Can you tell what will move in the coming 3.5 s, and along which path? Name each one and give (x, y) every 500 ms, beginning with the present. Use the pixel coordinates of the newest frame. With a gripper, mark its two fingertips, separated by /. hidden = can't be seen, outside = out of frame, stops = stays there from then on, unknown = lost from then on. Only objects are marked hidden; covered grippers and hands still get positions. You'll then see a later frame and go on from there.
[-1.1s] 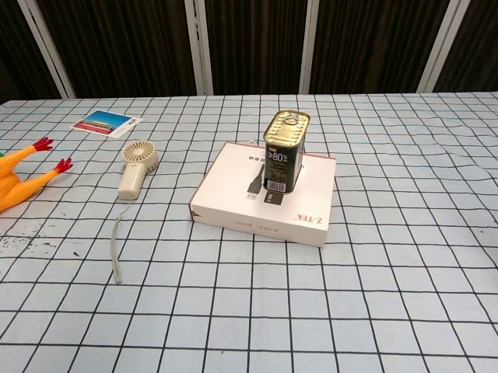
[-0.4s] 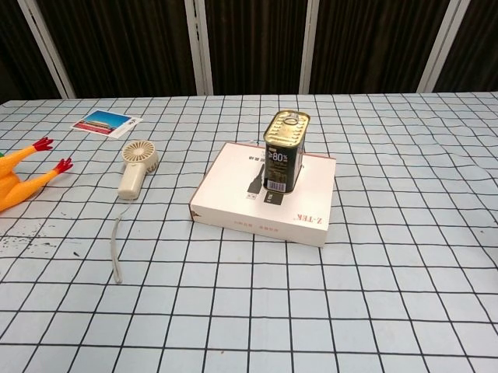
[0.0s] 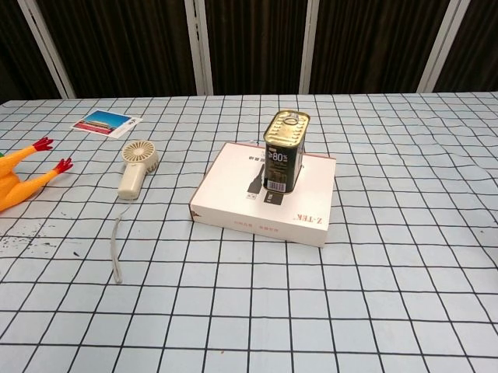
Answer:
gripper with orange fingertips: outside (60, 141)/(37, 194) (114, 149)/(92, 199) (131, 160)/(109, 206) (134, 163)/(113, 209) (135, 163)/(115, 211) (131, 146)/(112, 193) (54, 68)/(44, 150)

